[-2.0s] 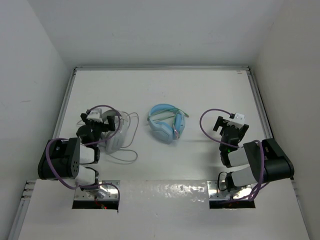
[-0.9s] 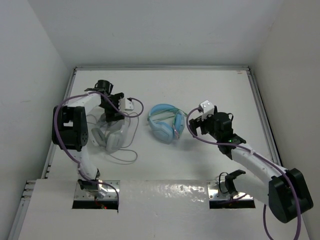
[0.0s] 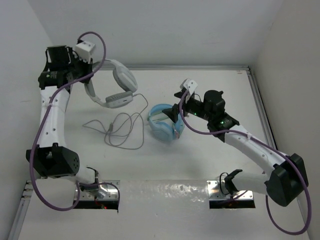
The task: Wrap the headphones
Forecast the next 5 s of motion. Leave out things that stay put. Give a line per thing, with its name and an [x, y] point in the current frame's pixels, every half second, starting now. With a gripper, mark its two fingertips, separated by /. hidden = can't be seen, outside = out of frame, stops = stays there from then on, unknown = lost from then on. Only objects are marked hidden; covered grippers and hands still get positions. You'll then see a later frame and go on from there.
white headphones with cable: [113, 84] [101, 71] [96, 62] [95, 59] [96, 66] [116, 92] [126, 107] [126, 105] [127, 95] [124, 92] [115, 92]
robot's left gripper: [92, 73]/[93, 74] [90, 79]/[91, 79] [89, 75]/[89, 74] [90, 72]/[91, 71] [87, 76]/[88, 76] [99, 87]/[100, 87] [110, 92]/[111, 93] [105, 89]/[106, 90] [108, 88]/[109, 88] [107, 87]/[109, 87] [93, 86]/[94, 86]
robot's right gripper: [162, 110]/[173, 95] [137, 103]/[146, 91] [111, 107]/[122, 99] [113, 88]/[113, 88] [106, 135]/[107, 134] [119, 128]/[119, 128] [144, 88]/[144, 87] [152, 84]/[152, 84] [140, 85]/[140, 85] [116, 109]/[116, 108] [153, 102]/[153, 101]

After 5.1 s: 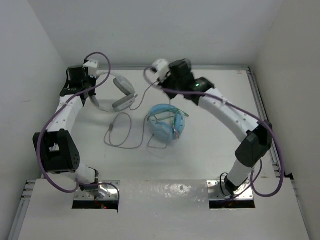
white headphones with cable: [114, 92] [127, 103] [121, 95] [117, 85] [116, 73] [113, 59] [108, 47] [110, 52] [111, 53] [114, 66] [121, 109]
light blue headphones: [167, 123] [167, 123] [167, 123] [167, 123] [167, 123] [167, 123] [167, 123] [168, 122] [169, 122] [174, 119] [175, 118]
robot's left gripper: [92, 87]/[94, 87] [107, 96]/[108, 97] [102, 96]/[103, 96] [109, 94]/[110, 94] [100, 73]/[101, 73] [95, 58]/[96, 58] [90, 48]/[91, 47] [91, 52]/[92, 52] [92, 53]/[93, 53] [96, 60]/[97, 60] [110, 102]/[111, 103]
robot's right gripper: [164, 91]/[164, 91] [147, 54]/[147, 54] [95, 89]/[95, 89] [98, 114]/[100, 112] [123, 143]/[126, 127] [121, 126]/[127, 114] [98, 121]/[105, 111] [111, 129]/[117, 124] [103, 113]/[110, 110] [127, 116]/[127, 116] [131, 95]/[131, 95]

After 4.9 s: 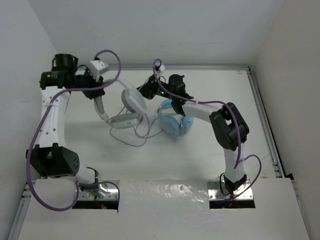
white headphones with cable: [122, 104] [122, 121] [124, 107] [124, 93] [117, 87] [115, 75] [112, 61] [110, 57] [111, 56] [113, 67] [125, 110]
robot's left gripper: [104, 92]/[105, 93] [103, 106]/[104, 108] [105, 95]/[107, 96] [100, 76]/[102, 77] [95, 84]/[97, 84] [94, 76]/[96, 76] [89, 60]/[91, 60] [88, 52]/[89, 52] [93, 55]/[95, 55] [97, 59]/[98, 59] [107, 103]/[108, 104]
robot's right gripper: [136, 89]/[136, 89] [138, 91]/[138, 91] [139, 94]/[139, 94] [127, 98]/[127, 98] [102, 99]/[103, 99] [109, 120]/[118, 109] [133, 122]/[141, 106] [139, 121]/[141, 117] [129, 113]/[129, 113] [131, 106]/[131, 105] [143, 82]/[144, 82]

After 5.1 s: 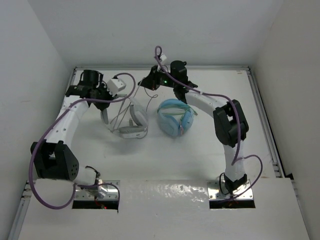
white headphones with cable: [126, 117] [122, 109] [120, 89] [114, 72] [107, 56] [103, 45] [107, 44] [114, 47] [118, 62] [118, 90] [118, 120]
light blue headphones: [175, 118] [175, 118] [175, 118] [175, 118] [175, 118] [175, 118] [175, 118] [175, 118] [177, 118] [180, 119] [186, 120]
robot's left gripper: [106, 104]/[107, 106] [99, 94]/[100, 96] [98, 81]/[100, 81] [92, 71]/[93, 71] [87, 57]/[88, 57] [80, 44]/[82, 44] [82, 39]/[84, 39] [87, 37]/[89, 37] [94, 44]/[96, 45] [100, 73]/[102, 74] [102, 104]/[103, 106]
robot's right gripper: [140, 83]/[140, 83] [132, 94]/[133, 94] [108, 99]/[108, 98] [104, 112]/[109, 109] [119, 129]/[127, 119] [118, 127]/[124, 113] [110, 112]/[120, 99] [108, 99]/[117, 95] [113, 86]/[113, 85] [143, 88]/[143, 88] [133, 87]/[133, 87]

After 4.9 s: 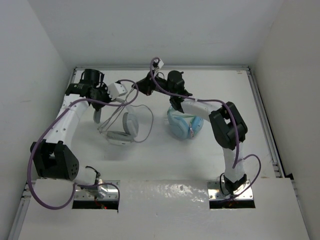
white headphones with cable: [118, 123] [118, 112] [118, 99] [122, 90] [119, 78] [117, 71] [120, 71] [125, 76] [134, 109] [131, 102] [131, 92]
robot's left gripper: [103, 104]/[103, 106] [96, 95]/[97, 96] [93, 82]/[94, 83] [97, 77]/[98, 78] [93, 69]/[94, 69] [94, 65]/[96, 66] [95, 60]/[96, 60] [104, 65]/[106, 66] [113, 98]/[115, 99] [111, 89]/[112, 90] [108, 73]/[110, 74]
robot's right gripper: [133, 84]/[133, 84] [137, 96]/[137, 96] [122, 96]/[123, 96] [109, 93]/[110, 93] [102, 107]/[111, 100] [131, 127]/[134, 117] [139, 127]/[146, 121] [134, 105]/[134, 105] [150, 74]/[151, 73] [151, 87]/[151, 87] [127, 85]/[127, 85]

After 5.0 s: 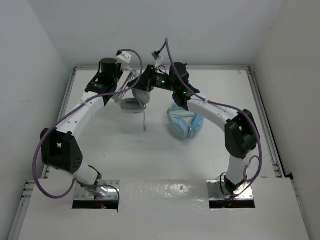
white headphones with cable: [131, 92] [132, 86] [139, 81] [135, 81] [133, 85] [135, 88] [136, 89] [139, 90] [146, 92] [158, 88] [156, 93]
robot's left gripper: [108, 73]/[110, 74] [110, 78]/[112, 79] [119, 76]/[120, 76] [114, 77]/[116, 77] [114, 77]/[115, 78] [115, 78]/[116, 79] [117, 81]/[118, 81] [117, 69]/[132, 77] [110, 68]/[127, 77] [102, 79]/[119, 87] [101, 80]/[118, 88]
robot's right gripper: [127, 85]/[127, 85] [118, 91]/[120, 91] [113, 107]/[126, 97] [135, 130]/[138, 123] [136, 93]/[150, 78] [136, 87]/[150, 75] [145, 86]/[151, 82] [148, 91]/[154, 89] [155, 94]/[161, 92] [172, 87]/[179, 86] [167, 95]/[174, 93]

